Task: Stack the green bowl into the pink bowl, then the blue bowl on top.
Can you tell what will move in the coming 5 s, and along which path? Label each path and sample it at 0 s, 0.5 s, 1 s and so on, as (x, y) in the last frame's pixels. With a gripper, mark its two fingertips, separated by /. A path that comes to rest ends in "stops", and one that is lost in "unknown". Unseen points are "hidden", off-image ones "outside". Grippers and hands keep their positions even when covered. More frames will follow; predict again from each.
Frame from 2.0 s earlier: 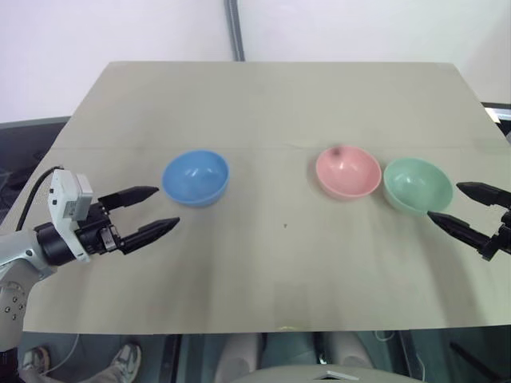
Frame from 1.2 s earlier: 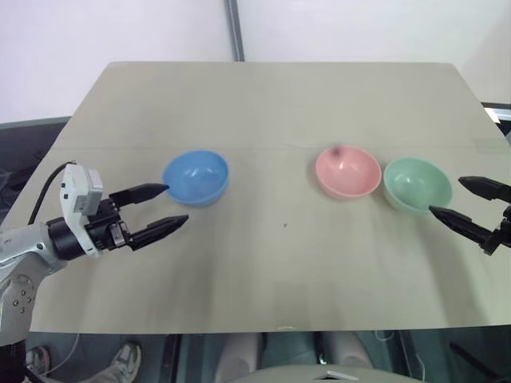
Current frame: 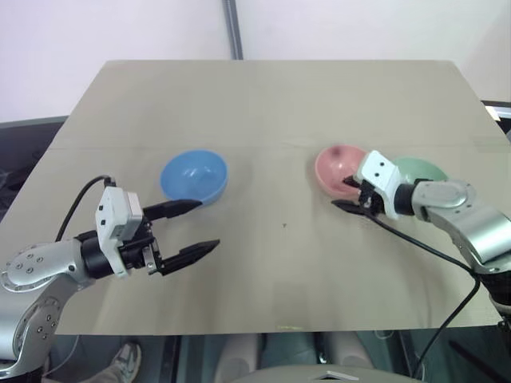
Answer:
pink bowl: (348, 172) (353, 171) (311, 199) (296, 206) (287, 210) stops
green bowl: (418, 186) (422, 185) (419, 184) (420, 184) (420, 184) (418, 184) (418, 184) (377, 184) (323, 184) (307, 194) (291, 203)
left gripper: (203, 203)/(220, 241) (207, 209)/(223, 250) (207, 218)/(215, 264) (202, 219)/(211, 265) (207, 214)/(218, 259) (240, 201)/(247, 248) (243, 203)/(249, 248) (237, 207)/(243, 252) (229, 212)/(236, 255) (217, 204)/(231, 244) (205, 196)/(225, 232)
right gripper: (343, 180)/(331, 202) (338, 190)/(334, 196) (307, 231)/(307, 238) (290, 226)/(296, 251) (293, 199)/(295, 241) (414, 166)/(388, 188) (409, 191)/(386, 203) (367, 203)/(355, 214) (318, 215)/(312, 227) (306, 198)/(303, 224) (295, 181)/(294, 221)

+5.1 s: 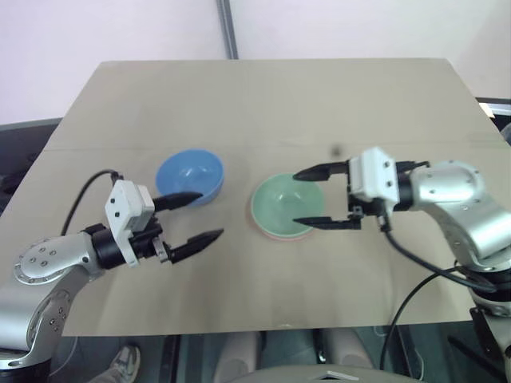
blue bowl: (188, 178) (188, 178) (185, 171) (180, 162) (221, 157) (288, 156) (286, 176) (287, 194) (289, 194) (291, 195) (295, 195)
left gripper: (203, 195)/(224, 230) (165, 176)/(188, 211) (169, 180)/(186, 205) (180, 188)/(188, 197) (216, 189)/(219, 193) (264, 185)/(264, 191) (257, 198)/(255, 202) (257, 208)/(253, 212) (238, 213)/(239, 220) (219, 217)/(225, 227) (196, 227)/(205, 239)
right gripper: (292, 177)/(292, 220) (335, 176)/(323, 209) (340, 177)/(328, 209) (340, 172)/(327, 206) (349, 173)/(335, 206) (368, 181)/(351, 213) (381, 197)/(362, 229) (396, 200)/(376, 233) (388, 201)/(369, 233) (379, 201)/(363, 234) (381, 203)/(365, 234)

